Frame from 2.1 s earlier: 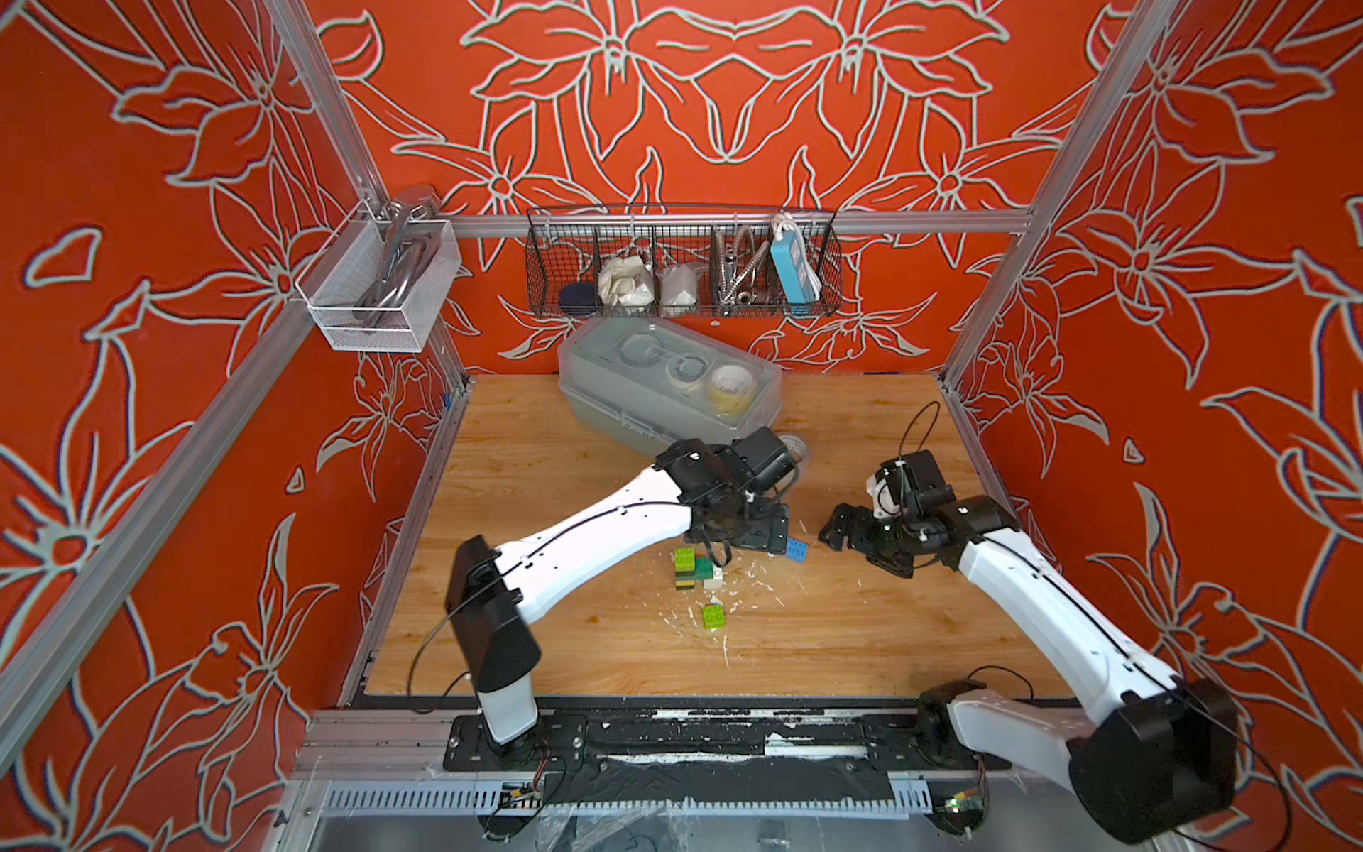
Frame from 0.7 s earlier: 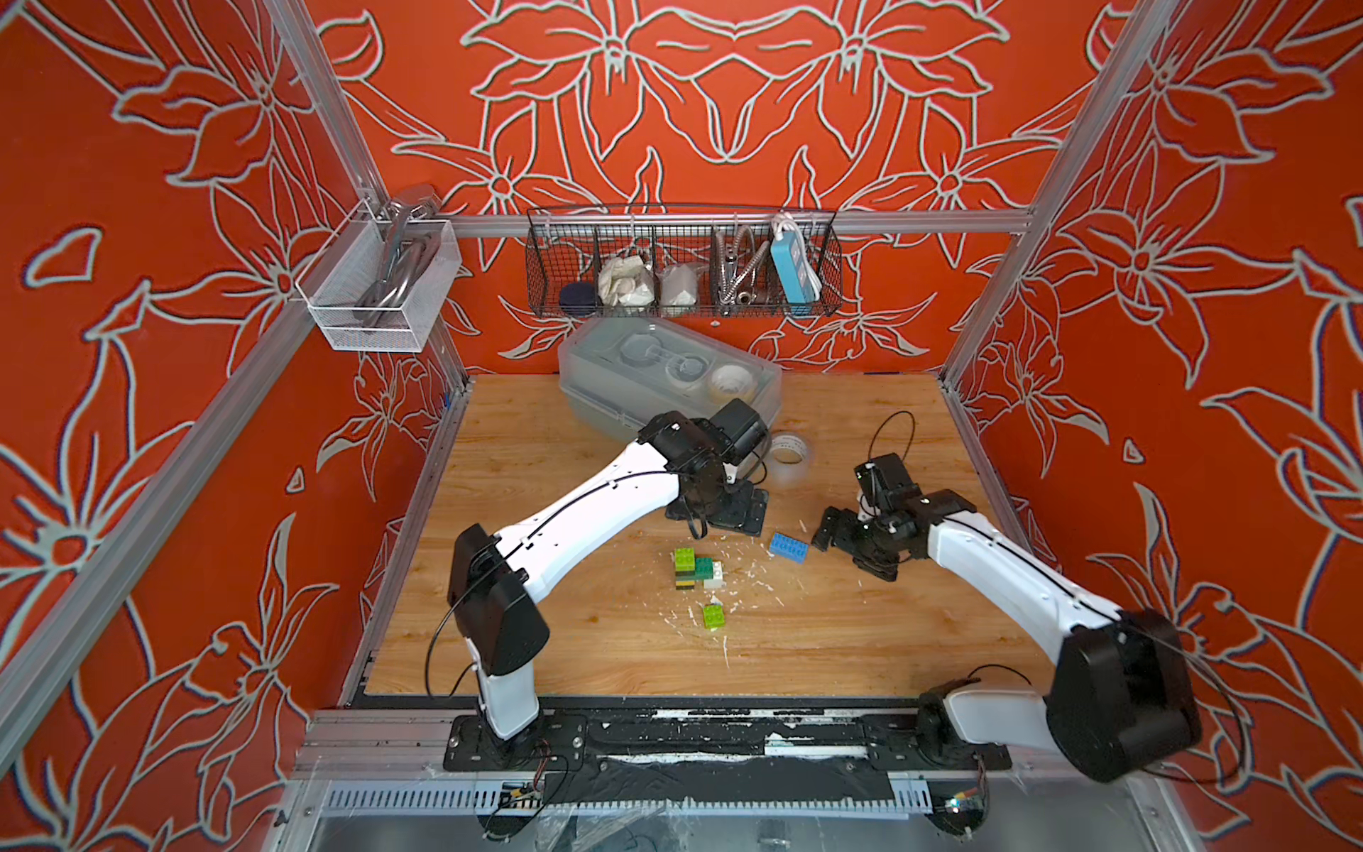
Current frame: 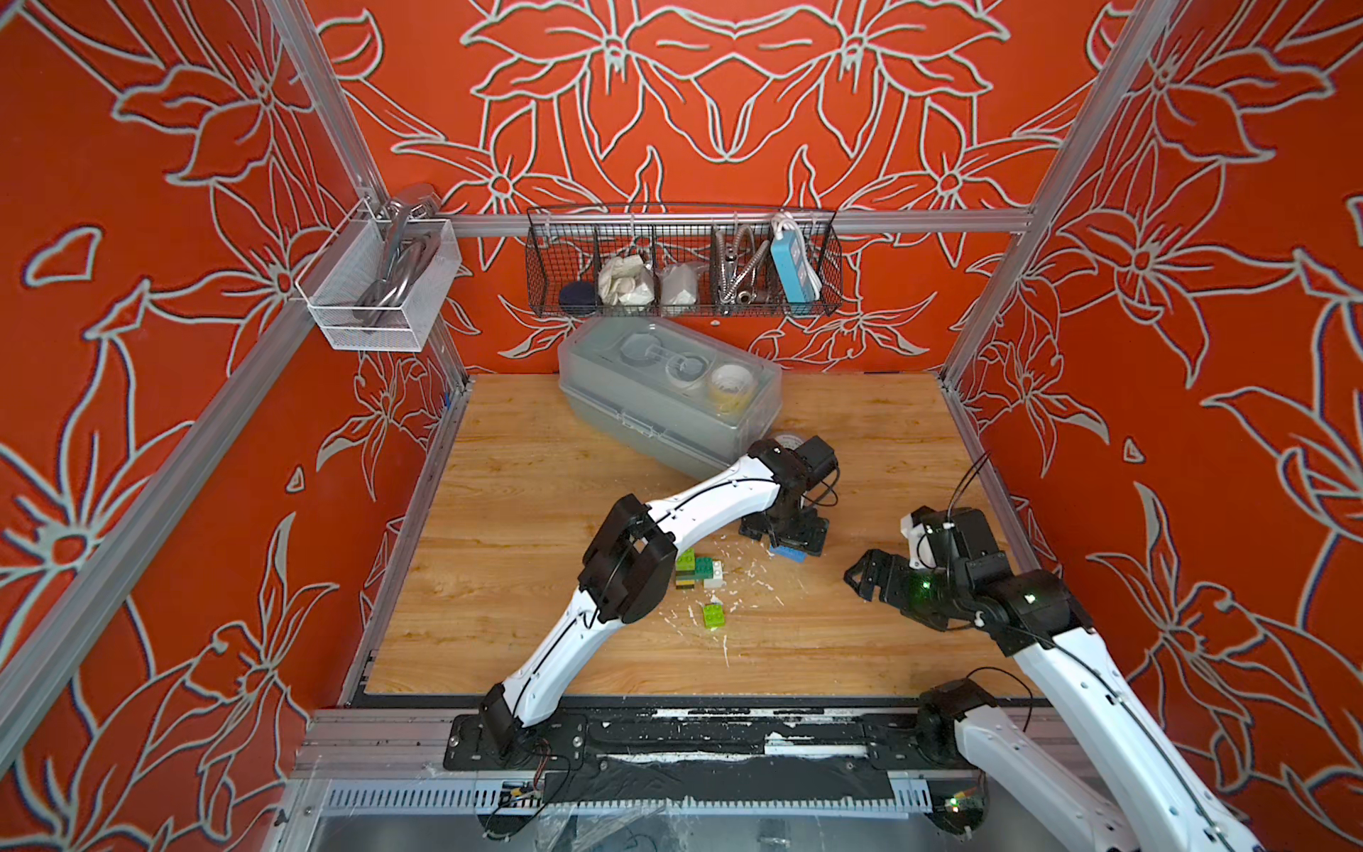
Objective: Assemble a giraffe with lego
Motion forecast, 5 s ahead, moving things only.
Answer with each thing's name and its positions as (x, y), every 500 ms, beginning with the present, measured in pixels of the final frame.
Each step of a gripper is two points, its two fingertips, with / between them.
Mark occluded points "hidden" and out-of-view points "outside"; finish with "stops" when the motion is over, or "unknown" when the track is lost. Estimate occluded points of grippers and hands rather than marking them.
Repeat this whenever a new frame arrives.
blue lego brick: (788, 547) (788, 547) (786, 547) (754, 545) hidden (673, 554) stops
robot's left gripper: (764, 539)/(814, 553) (768, 545)/(814, 561) (777, 544)/(807, 554) (739, 539)/(771, 550) (675, 546)/(711, 547) (659, 549)/(693, 545) (661, 558)/(695, 553) stops
robot's right gripper: (847, 577)/(894, 598) (844, 581)/(894, 599) (844, 578)/(894, 593) (840, 570)/(890, 581) (792, 559)/(836, 546) (782, 562)/(824, 544) (780, 559)/(822, 541) stops

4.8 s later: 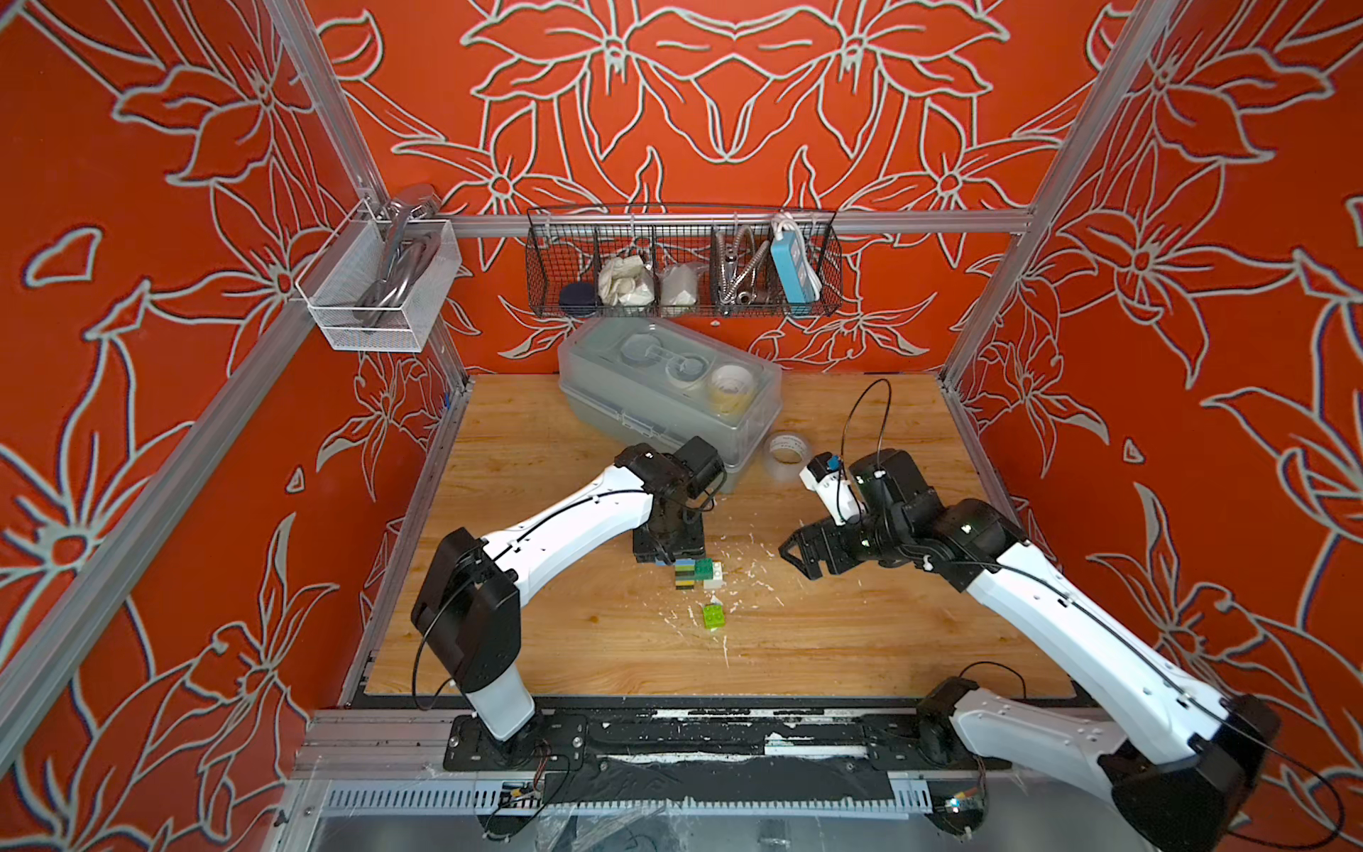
robot's left gripper: (658, 558)/(692, 555) (659, 559)/(692, 555) (657, 560)/(691, 557) (657, 560)/(691, 557) (640, 563)/(694, 559) (673, 621)/(727, 644) (704, 619)/(747, 648) (719, 610)/(760, 629) (720, 616)/(758, 633) (729, 620)/(744, 627) (708, 535)/(726, 538)
robot's right gripper: (781, 551)/(824, 532) (782, 554)/(825, 534) (779, 551)/(821, 530) (779, 552)/(821, 531) (780, 552)/(823, 531) (799, 565)/(846, 547) (818, 568)/(868, 554) stops

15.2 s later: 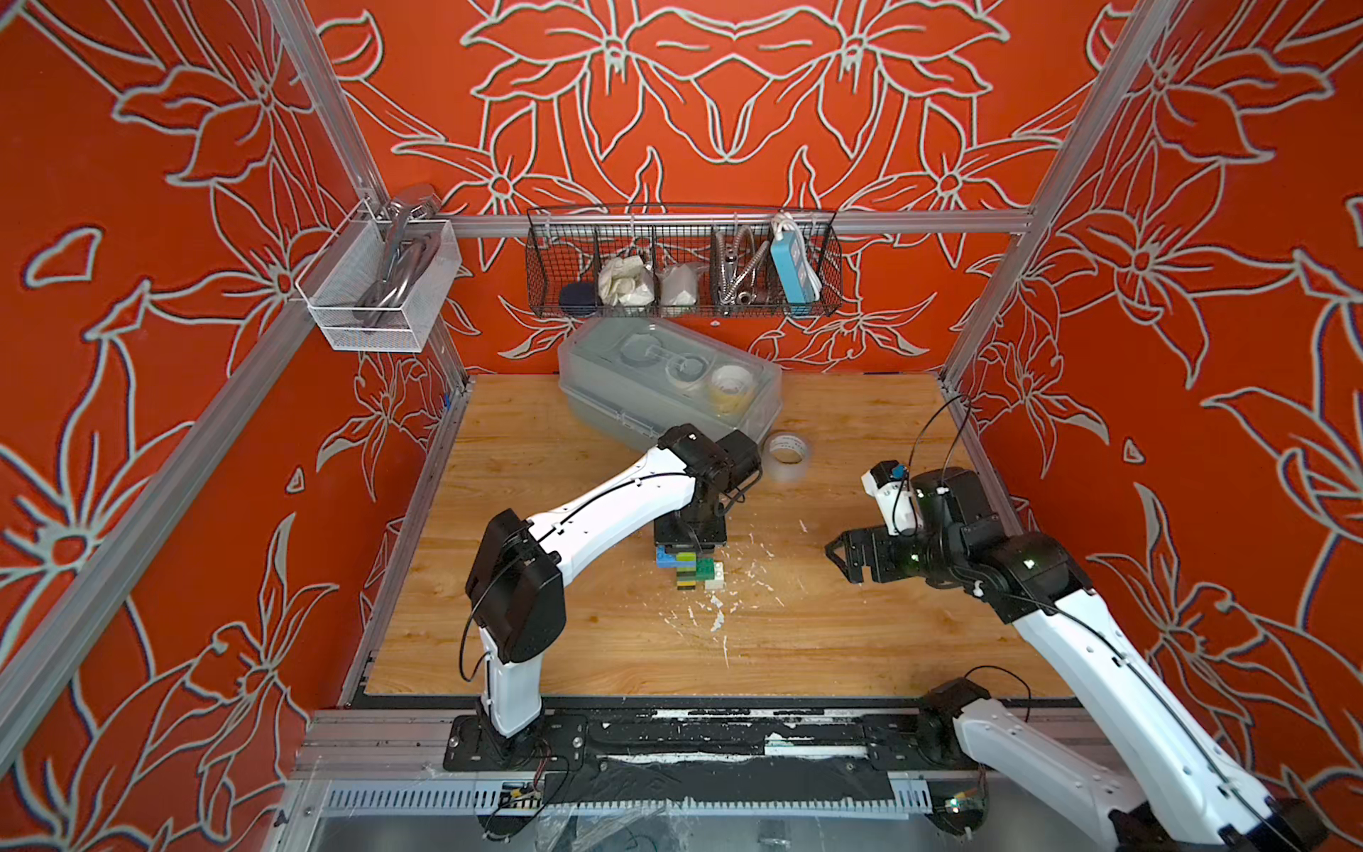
robot's left gripper: (679, 553)/(696, 553) (680, 554)/(696, 554) (680, 555)/(697, 555) (681, 554)/(698, 554) (679, 554)/(704, 555) (678, 546)/(713, 547) (608, 572)/(645, 567) (591, 599)/(626, 588) (581, 604)/(615, 592) (573, 613)/(606, 600) (571, 620)/(605, 606)
robot's right gripper: (828, 549)/(878, 541) (828, 550)/(878, 541) (828, 550)/(878, 541) (827, 551)/(878, 541) (828, 551)/(878, 541) (818, 551)/(866, 540) (755, 568)/(788, 543) (727, 574)/(754, 546) (705, 595)/(726, 567) stops

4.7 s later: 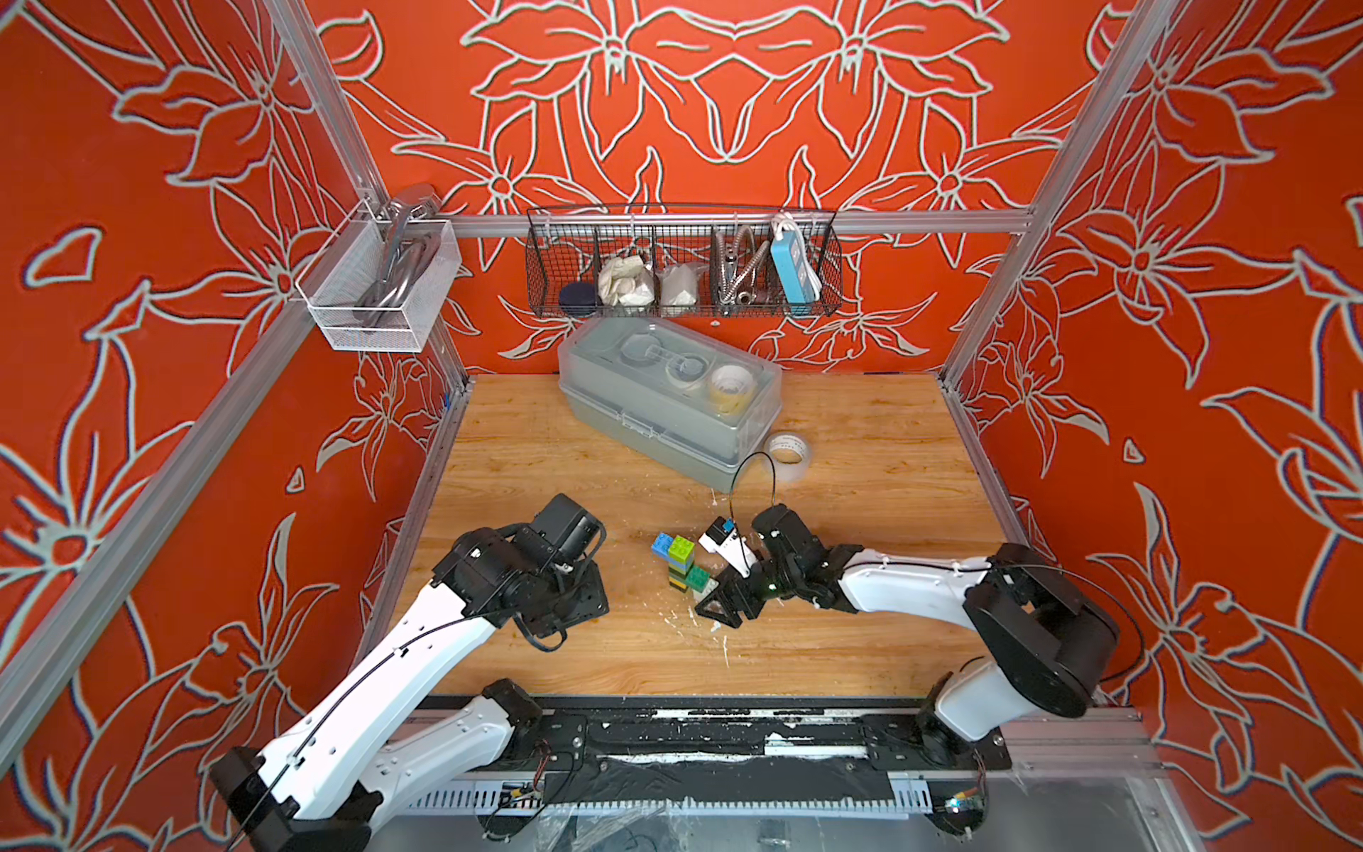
multicoloured lego stack: (690, 577) (690, 577) (690, 577) (690, 577) (690, 577) (690, 577) (689, 577) (688, 577) (686, 582) (686, 611) (684, 620)
robot's right gripper: (697, 610)/(717, 582) (698, 597)/(722, 572) (694, 588)/(713, 569) (693, 589)/(710, 569) (694, 587)/(705, 573) (693, 587)/(705, 572) (693, 589)/(704, 574) (693, 587)/(702, 575) (694, 589)/(703, 577) (700, 617)/(705, 606) (696, 618)/(701, 614)

